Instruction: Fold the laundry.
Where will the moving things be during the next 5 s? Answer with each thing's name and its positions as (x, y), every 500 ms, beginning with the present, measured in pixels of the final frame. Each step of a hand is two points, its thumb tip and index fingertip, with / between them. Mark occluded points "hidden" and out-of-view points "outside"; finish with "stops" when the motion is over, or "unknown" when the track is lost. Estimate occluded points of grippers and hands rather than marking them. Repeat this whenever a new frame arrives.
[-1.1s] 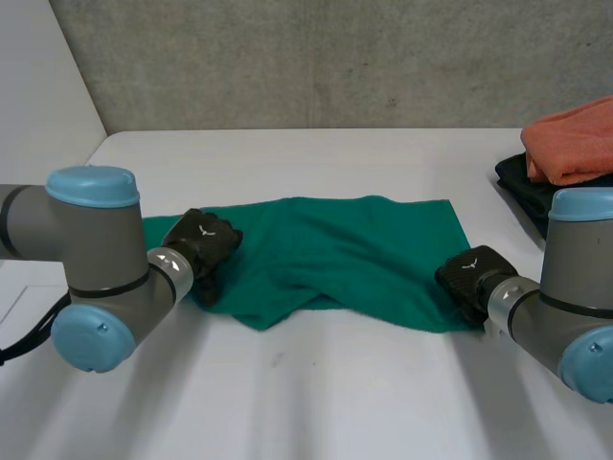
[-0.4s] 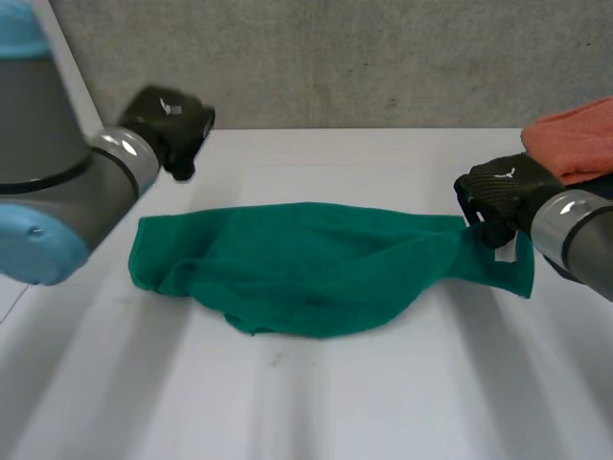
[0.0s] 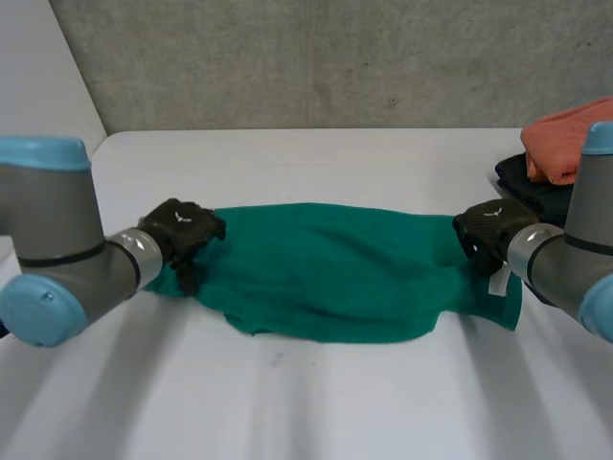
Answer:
green towel: (324, 270) (319, 267) (313, 262) (316, 262) (316, 257) (295, 148) (265, 187) (249, 199) (246, 224) (269, 230) (293, 230)
left robot hand: (190, 290)/(221, 237) (188, 249)/(207, 224) (180, 218)/(198, 189) (188, 242)/(204, 208) (196, 228)/(210, 203) (149, 72)/(160, 54) (166, 193)/(182, 167) (183, 165)/(205, 129) (172, 141)/(188, 100) (140, 138)/(151, 106) (148, 167)/(161, 143)
right robot hand: (486, 271)/(469, 256) (488, 265)/(471, 249) (486, 253)/(468, 237) (474, 266)/(457, 248) (475, 253)/(458, 234) (492, 127)/(481, 107) (430, 249)/(421, 215) (367, 298)/(375, 231) (386, 257)/(388, 212) (458, 194)/(444, 172) (463, 209)/(443, 186)

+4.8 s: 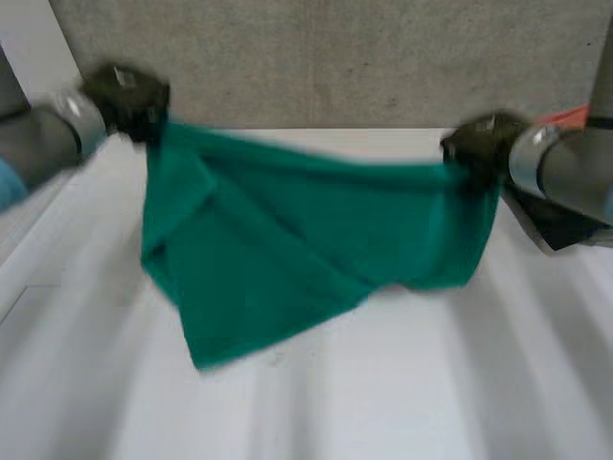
green towel: (292, 230) (295, 229) (300, 228) (308, 229) (314, 230) (315, 246) (318, 286) (302, 173) (287, 157) (278, 236) (281, 236)
left robot hand: (151, 139)/(160, 118) (143, 209)/(162, 180) (150, 252)/(173, 216) (180, 254)/(200, 214) (204, 255)/(221, 216) (185, 260)/(198, 237) (112, 291)/(134, 267) (95, 155)/(112, 133) (100, 150)/(116, 127) (114, 274)/(134, 241) (89, 291)/(112, 260)
right robot hand: (469, 188)/(450, 167) (454, 242)/(432, 216) (449, 275)/(427, 246) (460, 276)/(441, 247) (470, 277)/(453, 248) (485, 298)/(462, 268) (526, 358)/(485, 322) (506, 205)/(479, 170) (479, 191)/(458, 158) (458, 304)/(432, 274) (460, 304)/(434, 273)

